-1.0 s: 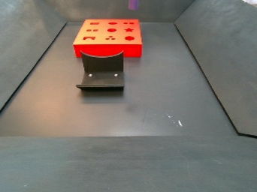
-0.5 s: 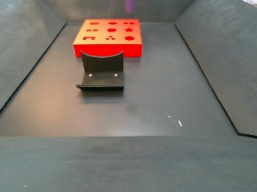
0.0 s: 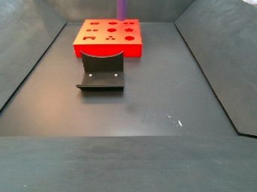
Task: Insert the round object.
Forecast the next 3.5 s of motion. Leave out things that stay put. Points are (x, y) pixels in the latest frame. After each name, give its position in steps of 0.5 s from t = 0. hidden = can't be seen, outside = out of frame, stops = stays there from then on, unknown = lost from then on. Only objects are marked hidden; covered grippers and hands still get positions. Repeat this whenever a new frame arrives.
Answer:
purple cylinder peg: (122, 10) (114, 11) (108, 12) (110, 14) (112, 15) stops

